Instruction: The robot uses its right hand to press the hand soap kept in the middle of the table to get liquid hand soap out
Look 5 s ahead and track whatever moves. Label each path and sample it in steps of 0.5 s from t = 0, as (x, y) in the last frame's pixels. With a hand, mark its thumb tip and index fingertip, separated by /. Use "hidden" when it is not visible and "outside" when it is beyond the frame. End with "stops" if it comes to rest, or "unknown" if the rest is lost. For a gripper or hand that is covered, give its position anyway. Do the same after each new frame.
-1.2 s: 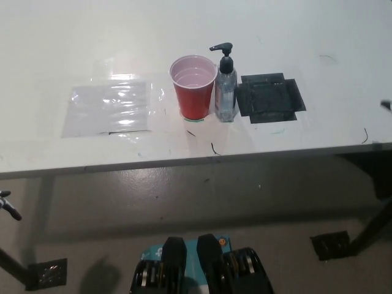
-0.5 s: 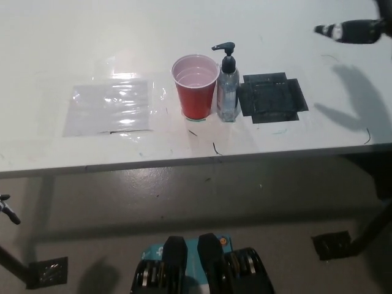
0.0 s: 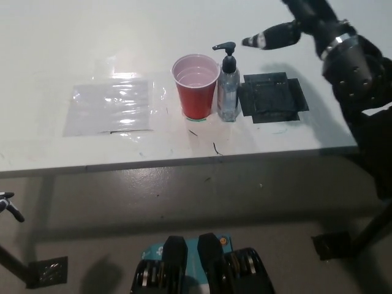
left robot hand: (23, 221)/(13, 194) (23, 218)/(14, 192) (24, 212)/(14, 186) (24, 204)/(15, 178) (24, 194)/(15, 168) (23, 181)/(13, 154) (22, 181)/(14, 155) (20, 172)/(12, 145) (21, 171)/(12, 144) (20, 174)/(11, 146) (18, 192)/(10, 166)
right robot hand: (243, 42)/(245, 0) (211, 67)/(199, 0) (207, 93)/(189, 20) (210, 107)/(189, 38) (212, 111)/(187, 46) (222, 113)/(189, 54) (226, 114)/(193, 55) (217, 115)/(189, 53) (217, 115)/(190, 53) (218, 114)/(190, 53) (224, 103)/(193, 41)

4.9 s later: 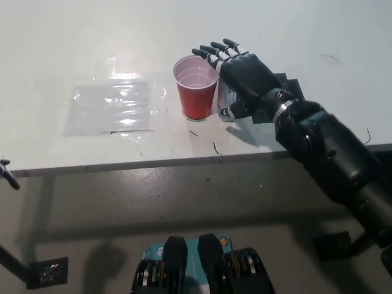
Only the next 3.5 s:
left robot hand: (18, 188)/(9, 162) (20, 210)/(12, 184) (18, 218)/(10, 192) (15, 224)/(6, 198) (14, 223)/(5, 198) (15, 222)/(6, 197) (15, 220)/(6, 195) (15, 218)/(6, 193)
right robot hand: (221, 112)/(192, 51) (236, 66)/(198, 1) (216, 39)/(193, 0) (291, 49)/(292, 7) (348, 125)/(366, 51) (375, 163)/(391, 124) (382, 182)/(391, 147) (381, 182)/(391, 149)

